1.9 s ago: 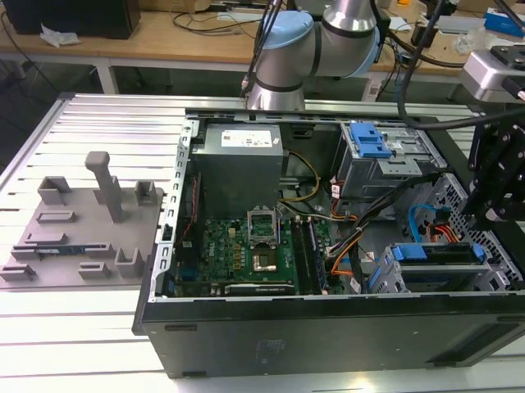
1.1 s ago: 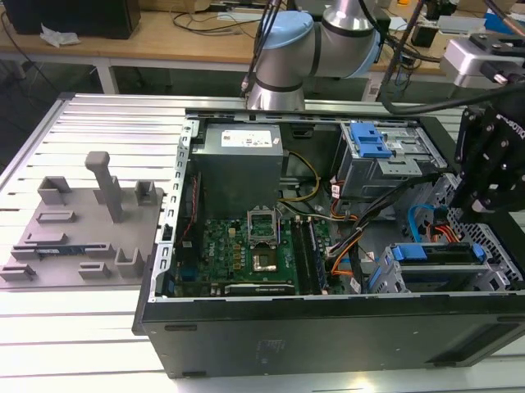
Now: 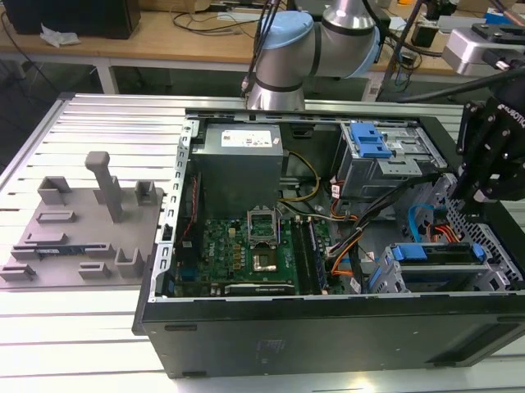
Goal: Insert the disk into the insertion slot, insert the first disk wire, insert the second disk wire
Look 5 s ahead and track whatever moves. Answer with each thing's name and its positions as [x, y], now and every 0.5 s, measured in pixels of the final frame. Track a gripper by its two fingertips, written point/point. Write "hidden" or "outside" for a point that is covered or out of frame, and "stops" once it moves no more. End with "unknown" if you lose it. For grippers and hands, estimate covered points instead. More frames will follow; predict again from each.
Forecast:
gripper: [466, 197]/[473, 210] [461, 198]/[469, 210] [448, 203]/[455, 215] [446, 200]/[453, 212] [444, 200]/[452, 210] [445, 204]/[453, 213] [447, 204]/[456, 214] [444, 206]/[452, 215] stops

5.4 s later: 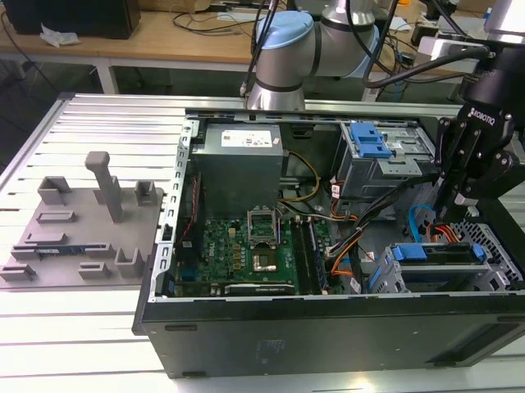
gripper: [443, 209]/[451, 219] [443, 209]/[451, 219] [446, 212]/[448, 215] [447, 214]/[449, 217] [446, 215]/[449, 218] [450, 216]/[452, 220] [445, 215]/[447, 219] [446, 220]/[448, 224] [446, 222]/[448, 227] stops

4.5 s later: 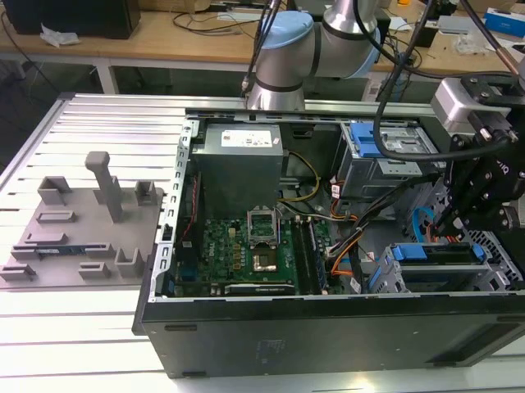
gripper: [446, 225]/[448, 230] [446, 225]/[448, 230] [446, 226]/[448, 230] [447, 228]/[449, 233] [447, 231]/[449, 235] [448, 234]/[450, 238] [448, 235]/[450, 239] [448, 235]/[450, 240] [448, 237]/[450, 241] [446, 240]/[448, 244] [443, 243]/[445, 248]

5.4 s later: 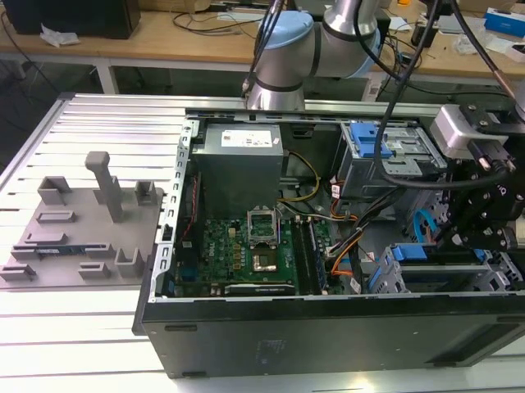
gripper: [445, 241]/[447, 245] [453, 231]/[455, 235] [451, 233]/[453, 237] stops

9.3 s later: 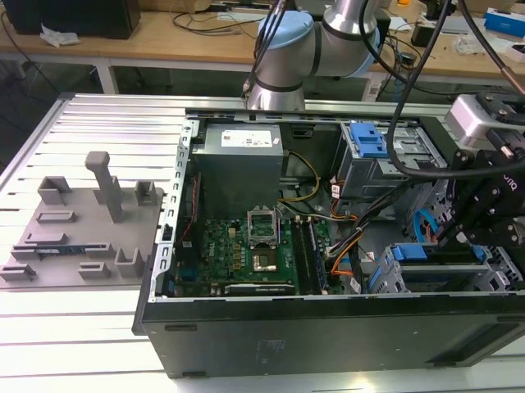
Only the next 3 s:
gripper: [447, 239]/[449, 243] [446, 240]/[448, 244] [445, 241]/[447, 246] [447, 235]/[452, 245] [458, 221]/[463, 231] [465, 214]/[470, 223] [469, 216]/[469, 216]

